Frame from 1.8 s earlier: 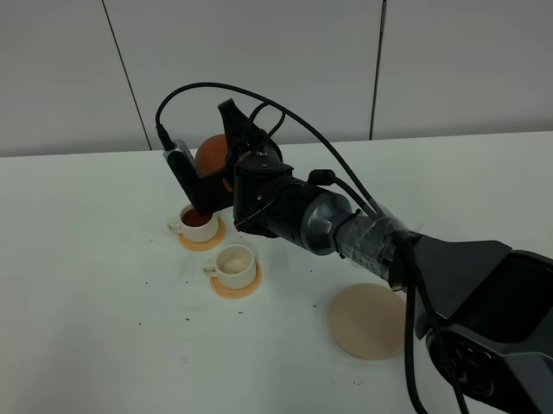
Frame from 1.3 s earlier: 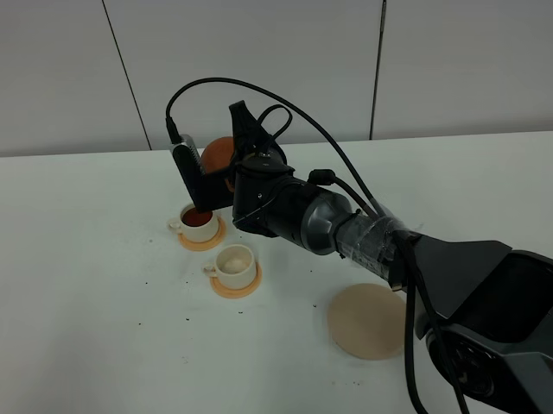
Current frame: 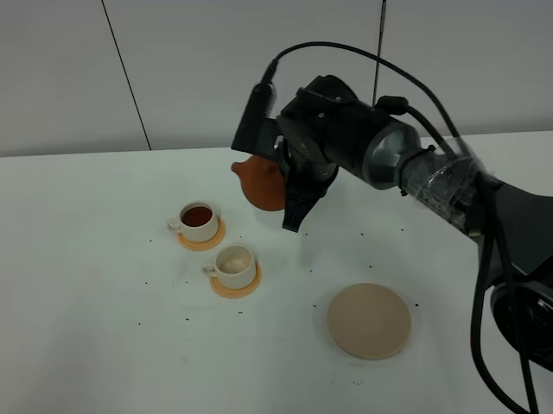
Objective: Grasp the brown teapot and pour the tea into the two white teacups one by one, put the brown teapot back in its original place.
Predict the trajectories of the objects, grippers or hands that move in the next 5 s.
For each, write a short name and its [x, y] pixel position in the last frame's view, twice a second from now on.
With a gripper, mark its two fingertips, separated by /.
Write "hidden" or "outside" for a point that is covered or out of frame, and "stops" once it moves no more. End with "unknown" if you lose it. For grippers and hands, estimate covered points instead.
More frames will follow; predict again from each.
brown teapot: [268, 180] [276, 188] [283, 195] [290, 196] [295, 210] hidden hidden [283, 238] [276, 231] [275, 234] [272, 237]
black robot gripper: [299, 186]/[304, 178] [307, 194]/[312, 186] [315, 202]/[320, 194] [323, 204]/[329, 196] [328, 220]/[333, 212] [323, 246]/[328, 237] [319, 246]/[323, 237] [314, 241]/[317, 232] [310, 232]/[312, 222] [308, 233]/[310, 223] [306, 236]/[308, 226]

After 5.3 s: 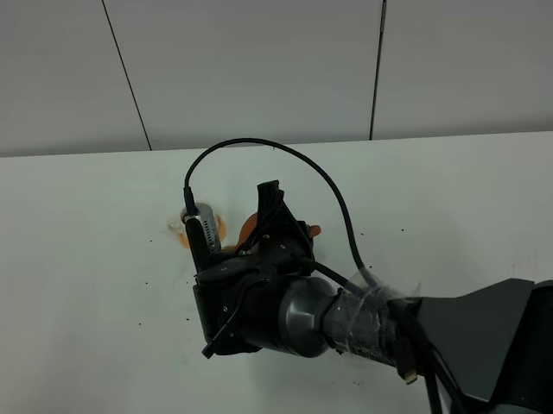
brown teapot: [271, 239] [273, 238] [273, 235] [273, 230] [273, 227] [272, 226] [271, 223] [270, 221] [269, 219] stops
black robot gripper: [304, 238]/[306, 228] [306, 236]/[307, 225] [305, 231]/[305, 221] [305, 226]/[304, 216] [304, 221]/[302, 211] [303, 220]/[300, 209] [302, 216]/[298, 206] [301, 214]/[296, 204] [300, 212]/[295, 202] stops

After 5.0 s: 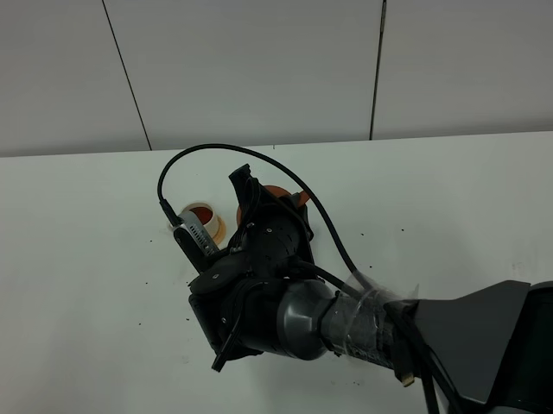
brown teapot: [268, 217] [268, 217] [268, 217] [268, 217] [269, 222] [274, 217] [309, 213] [357, 211] [397, 208] [433, 211] [420, 243]
black robot gripper: [299, 209]/[293, 199] [299, 209]/[293, 199] [299, 209]/[293, 199] [299, 209]/[293, 199] [301, 215]/[297, 205] [310, 220]/[310, 210] [342, 229]/[346, 220] [382, 238]/[391, 231] [416, 237]/[427, 232] [449, 241]/[460, 237] [438, 275]/[450, 270]

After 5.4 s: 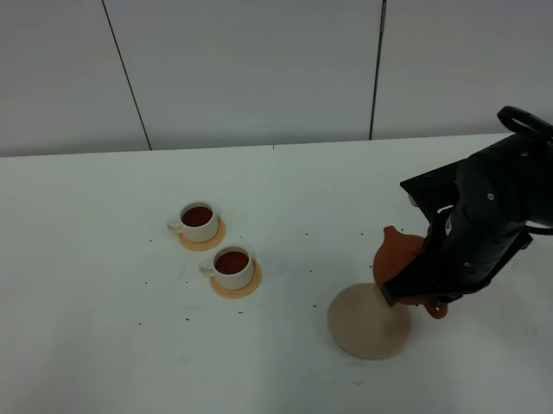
brown teapot: [409, 270] [390, 299] [375, 307] [366, 311] [367, 313] stops
black robot gripper: [429, 304]/[441, 299] [409, 336]/[422, 331] [396, 343]/[408, 338] [388, 346]/[400, 341] [386, 350]/[404, 345] [395, 343]/[419, 340] [434, 305]/[466, 311] outside outside outside outside

